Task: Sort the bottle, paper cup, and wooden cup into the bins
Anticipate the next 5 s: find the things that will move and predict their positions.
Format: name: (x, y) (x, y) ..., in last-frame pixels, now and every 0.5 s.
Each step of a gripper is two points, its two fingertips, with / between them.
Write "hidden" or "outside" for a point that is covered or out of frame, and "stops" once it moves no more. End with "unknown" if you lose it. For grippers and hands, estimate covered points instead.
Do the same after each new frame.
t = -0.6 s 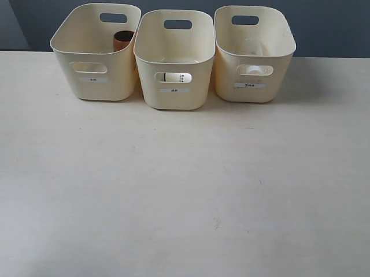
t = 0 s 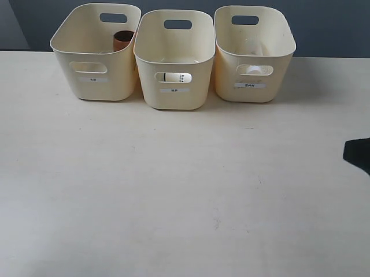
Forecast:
right gripper: (346, 143)/(343, 158) (332, 159)/(330, 173) (317, 175)/(316, 188) outside outside outside outside outside outside outside outside

